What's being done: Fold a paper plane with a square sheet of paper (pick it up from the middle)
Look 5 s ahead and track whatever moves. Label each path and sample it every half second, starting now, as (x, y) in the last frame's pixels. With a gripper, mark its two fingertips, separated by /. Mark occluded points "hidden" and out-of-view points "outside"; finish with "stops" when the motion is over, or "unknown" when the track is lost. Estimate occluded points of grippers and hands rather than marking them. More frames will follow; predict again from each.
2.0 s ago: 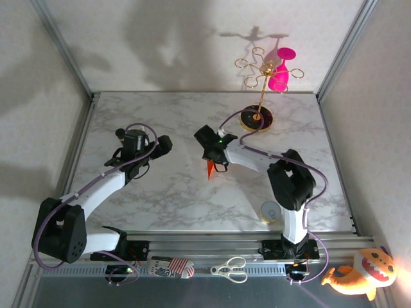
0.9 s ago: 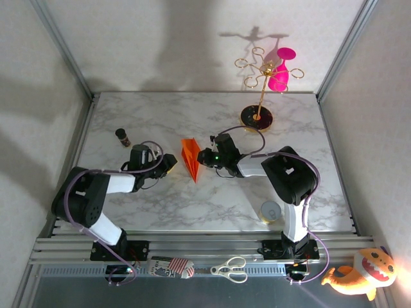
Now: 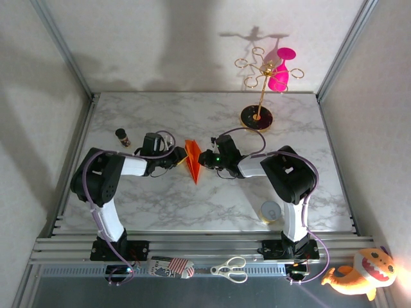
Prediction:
robot's left gripper: (186, 157)/(188, 155) (187, 158)/(187, 158) (184, 158)/(184, 158) (177, 164)/(177, 164) (175, 160)/(179, 157) (183, 164)/(188, 162) (187, 167)/(191, 164) (192, 170)/(198, 167) (194, 169)/(200, 167) (193, 170)/(201, 168) (192, 169)/(196, 168)

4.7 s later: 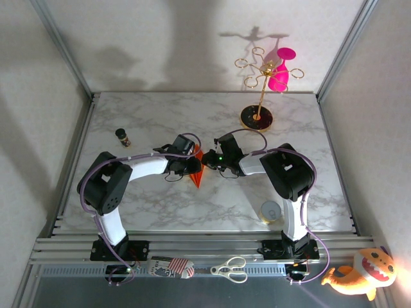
orange paper plane: (195, 161) (192, 161) (190, 160) (187, 160) (187, 159) (186, 159) (188, 155) (190, 148) (192, 141) (193, 138) (195, 137)
robot's left gripper: (192, 170)/(199, 168) (192, 169)/(196, 168) (190, 166)/(192, 166) (185, 169)/(189, 169) (184, 168)/(191, 168) (184, 166)/(190, 165) (184, 164)/(187, 164) (186, 150)/(186, 150) (190, 143)/(192, 142) (188, 144)/(194, 144) (187, 145)/(195, 145)
robot's right gripper: (201, 161)/(202, 161) (201, 161)/(201, 161) (207, 151)/(215, 154) (215, 152)/(224, 156) (215, 152)/(224, 156) (214, 153)/(222, 157) (212, 152)/(221, 156) (213, 152)/(222, 156) (216, 149)/(226, 154) stops

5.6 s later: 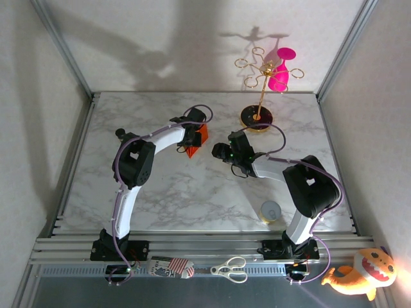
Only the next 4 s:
orange paper plane: (196, 136) (197, 127) (195, 122) stops
robot's left gripper: (185, 142)/(196, 143) (187, 132)/(198, 132) (187, 130)/(198, 129) (187, 117)/(199, 115) (156, 108)/(178, 102) (96, 161)/(117, 145) (102, 160)/(124, 150) (114, 152)/(136, 147) (115, 148)/(137, 143)
robot's right gripper: (216, 150)/(226, 155) (217, 151)/(228, 156) (218, 151)/(228, 156) (218, 151)/(229, 155) (233, 127)/(253, 134) (280, 141)/(302, 151) (281, 153)/(304, 158) (273, 149)/(296, 151) (275, 147)/(297, 149)

